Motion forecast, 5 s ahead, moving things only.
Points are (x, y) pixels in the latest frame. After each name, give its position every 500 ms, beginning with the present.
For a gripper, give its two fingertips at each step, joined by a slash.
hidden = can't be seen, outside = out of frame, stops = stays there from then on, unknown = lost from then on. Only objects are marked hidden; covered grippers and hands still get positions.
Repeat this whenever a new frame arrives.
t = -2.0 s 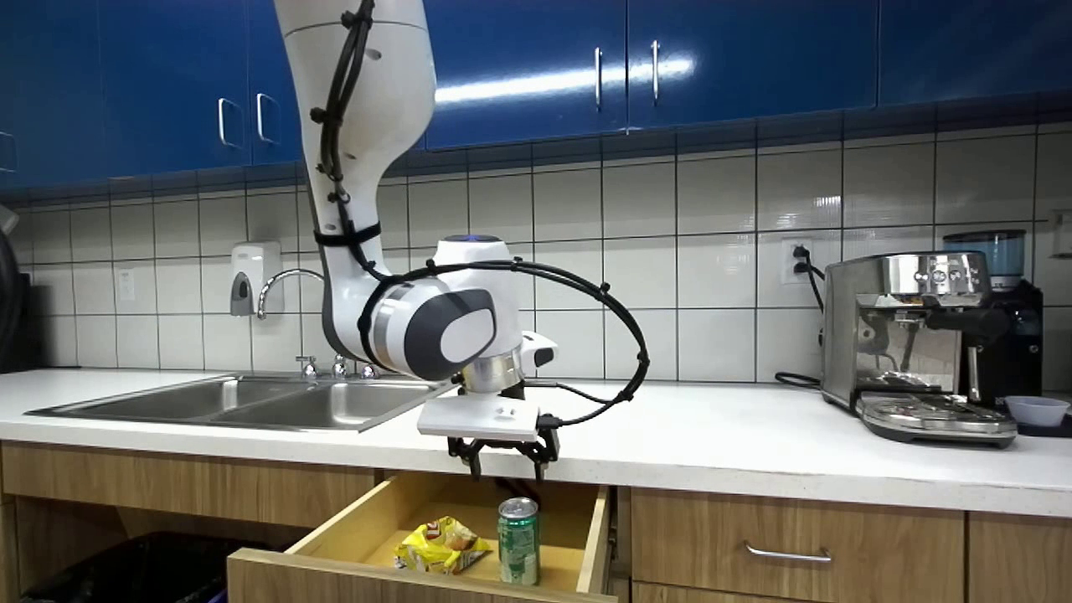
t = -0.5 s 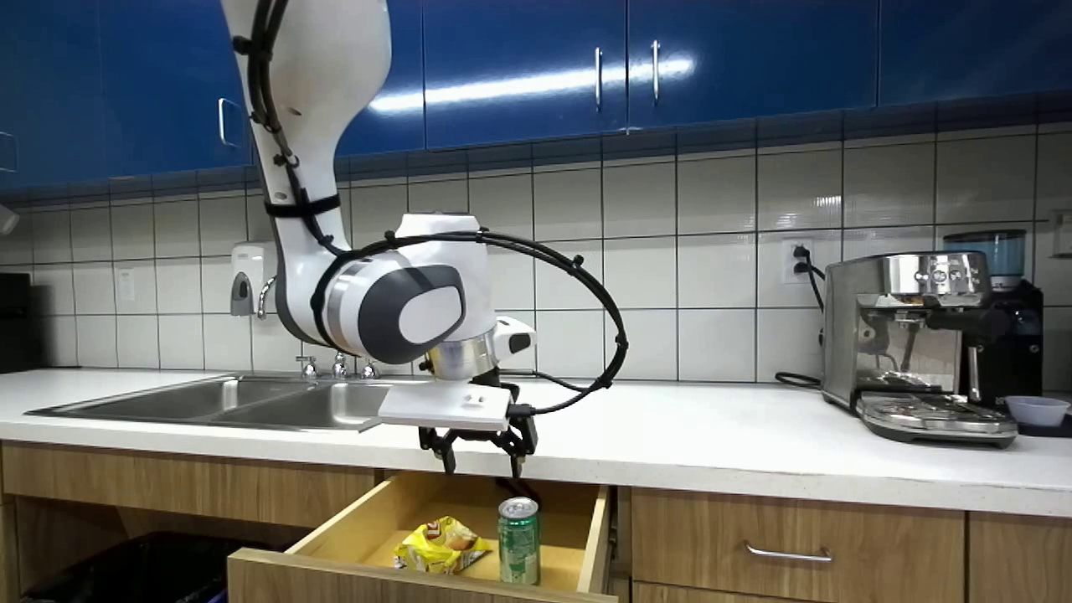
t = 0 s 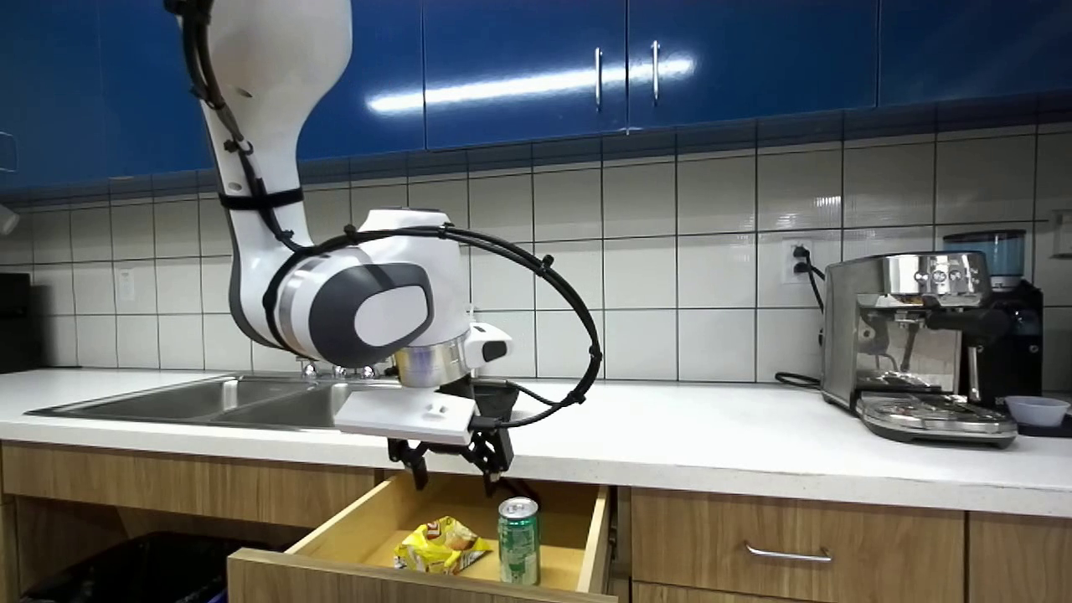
gripper: (489, 491)/(424, 488) (475, 501)/(408, 496) (452, 499)/(383, 488) (450, 502)/(380, 491) (449, 505)/(381, 492) (446, 513)/(377, 500) (446, 515)/(376, 502) (446, 515)/(376, 502) (445, 515)/(376, 502) (432, 522)/(360, 508) (427, 528)/(352, 517)

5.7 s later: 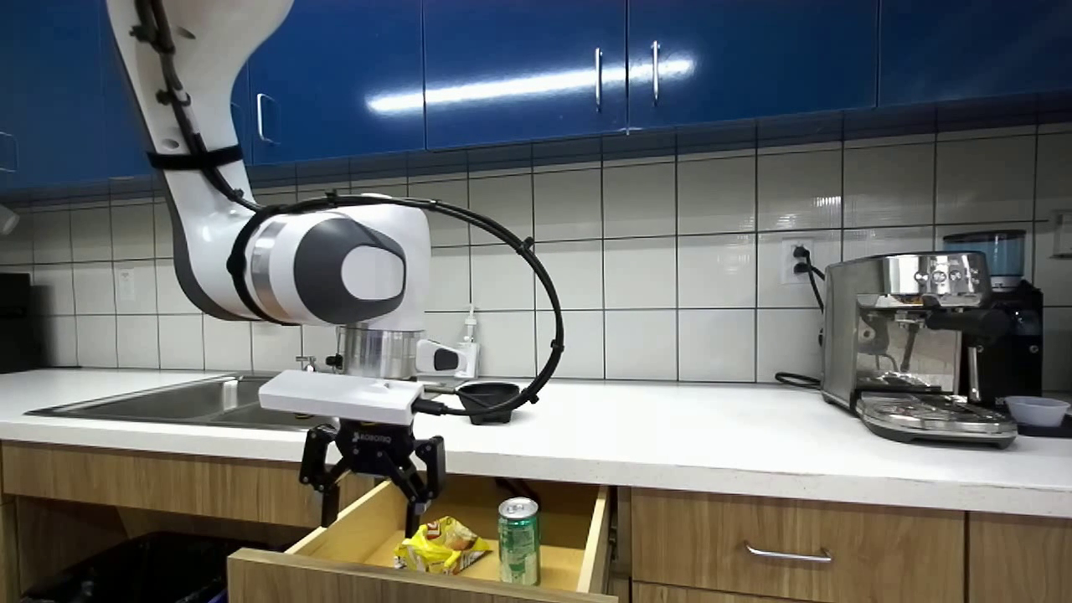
gripper: (410, 532)/(332, 525) (396, 539)/(316, 531) (391, 543)/(310, 534) (390, 546)/(309, 537) (390, 547)/(309, 538) (393, 529)/(313, 522) (382, 504)/(301, 499) (361, 538)/(274, 530) (347, 589)/(256, 578) outside/(267, 601) (376, 599)/(292, 595)

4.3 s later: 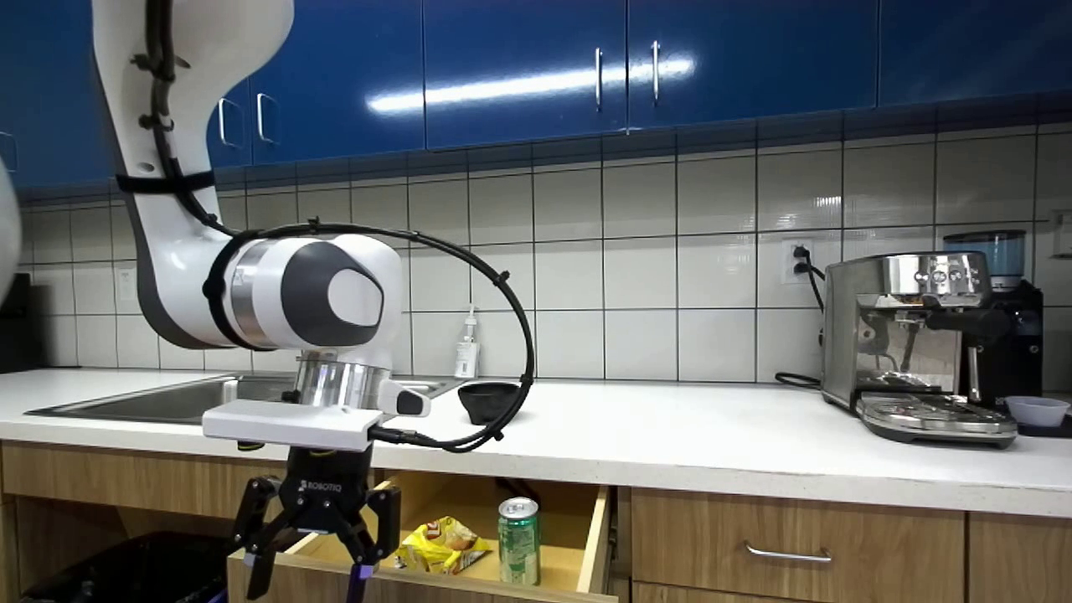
gripper: outside/(260, 597) outside/(284, 599) (385, 596)/(304, 591) (400, 595)/(321, 591) (412, 590)/(334, 587) (423, 585)/(346, 583) (434, 577)/(360, 575) stops

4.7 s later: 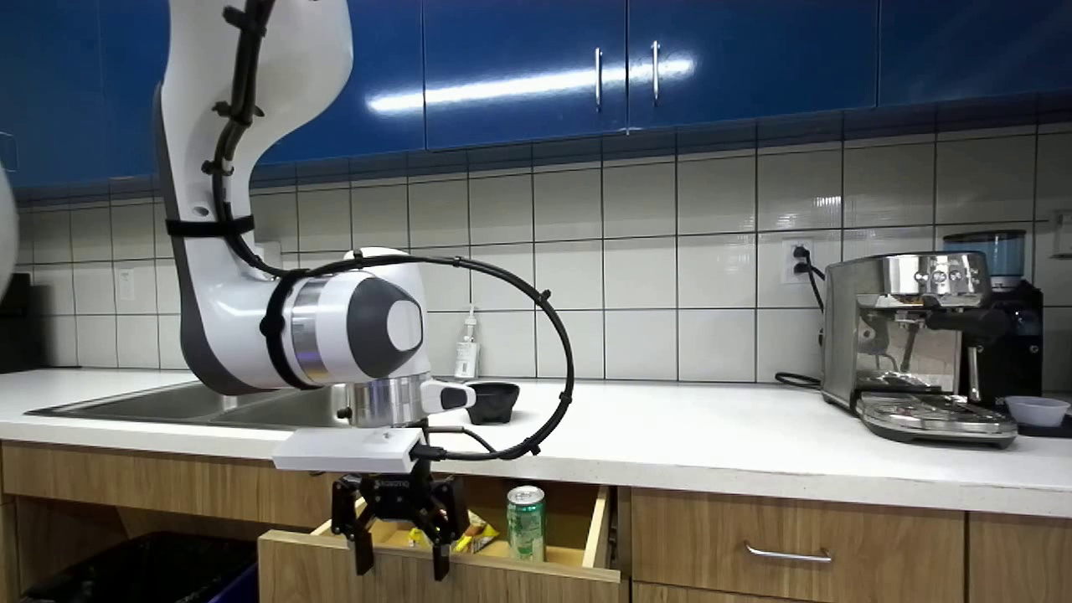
wooden drawer: (457, 553) (457, 553) (457, 553) (457, 553) (457, 553) (458, 553) (459, 552) (462, 550) (469, 547) (475, 544) (479, 542)
green soda can: (526, 528) (526, 528) (526, 528) (526, 528) (526, 528) (526, 527) (528, 525) (530, 521) (534, 512) (536, 505) (537, 502)
yellow snack bag: (451, 534) (451, 534) (451, 534) (451, 534) (451, 534) (451, 534) (454, 530) (457, 526) (462, 518) (468, 512) (471, 507)
gripper: (439, 574)/(366, 572) (439, 574)/(366, 572) (440, 573)/(367, 571) (440, 573)/(367, 571) (431, 582)/(357, 580) (422, 583)/(347, 583) (427, 572)/(354, 571) (440, 563)/(369, 562) (457, 552)/(390, 551) (469, 541)/(405, 540) (477, 534)/(415, 534)

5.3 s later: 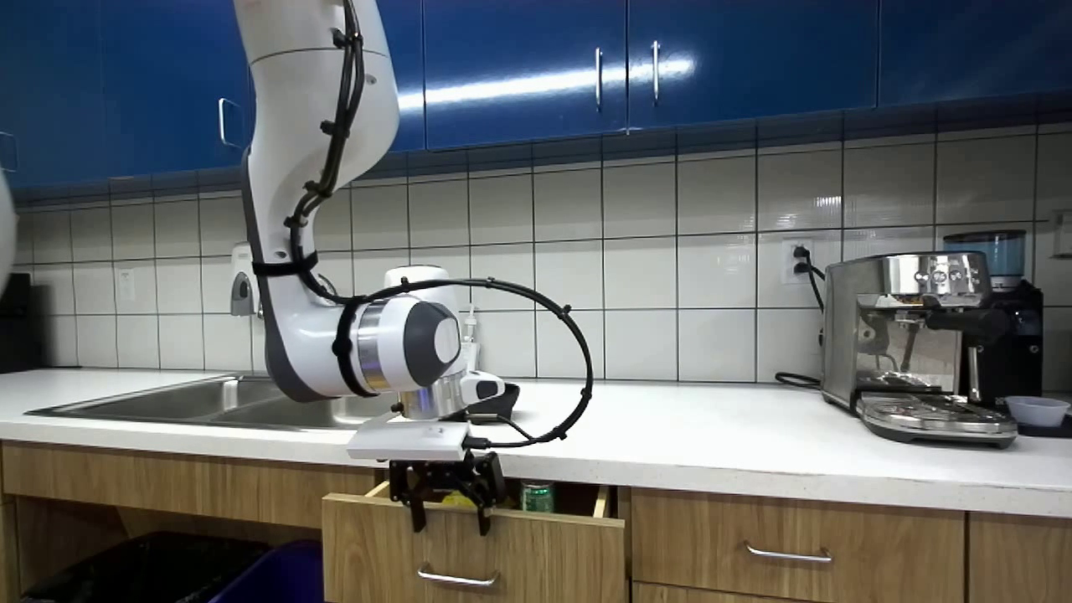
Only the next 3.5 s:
gripper: (483, 530)/(421, 530) (489, 524)/(430, 525) (496, 519)/(438, 519) (502, 516)/(445, 516) (495, 516)/(436, 518) (480, 495)/(418, 497) (476, 450)/(414, 451) (474, 436)/(411, 436)

